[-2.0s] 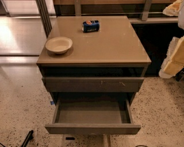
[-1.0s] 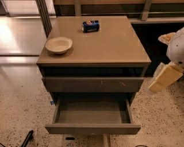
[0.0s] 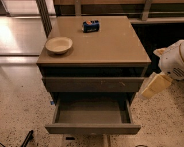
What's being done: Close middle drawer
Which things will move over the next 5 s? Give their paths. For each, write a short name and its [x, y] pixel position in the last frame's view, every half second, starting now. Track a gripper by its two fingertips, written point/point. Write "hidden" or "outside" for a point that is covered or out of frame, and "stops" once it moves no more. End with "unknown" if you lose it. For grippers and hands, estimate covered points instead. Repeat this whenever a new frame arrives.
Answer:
robot gripper: [141, 97]/[154, 52] [134, 111]/[153, 72] [125, 120]/[147, 92] [129, 112]/[138, 101] [132, 109]/[133, 108] [129, 118]/[129, 117] [124, 128]/[124, 127] [121, 129]/[122, 128] [119, 130]/[120, 129] stops

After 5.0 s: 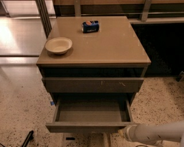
grey drawer: [93, 113] [93, 112] [93, 110] [93, 108] [93, 106] [93, 105] [93, 104] [93, 101] [93, 99] stops
robot gripper: [118, 131]/[120, 130] [117, 129]/[119, 128] [117, 126]/[118, 125] [116, 124]/[117, 123] [115, 119]/[116, 118] [116, 118]/[117, 117] [118, 116]/[120, 115] [121, 112]/[122, 111] [122, 108]/[123, 107] [122, 111]/[123, 110] [122, 115]/[123, 114]

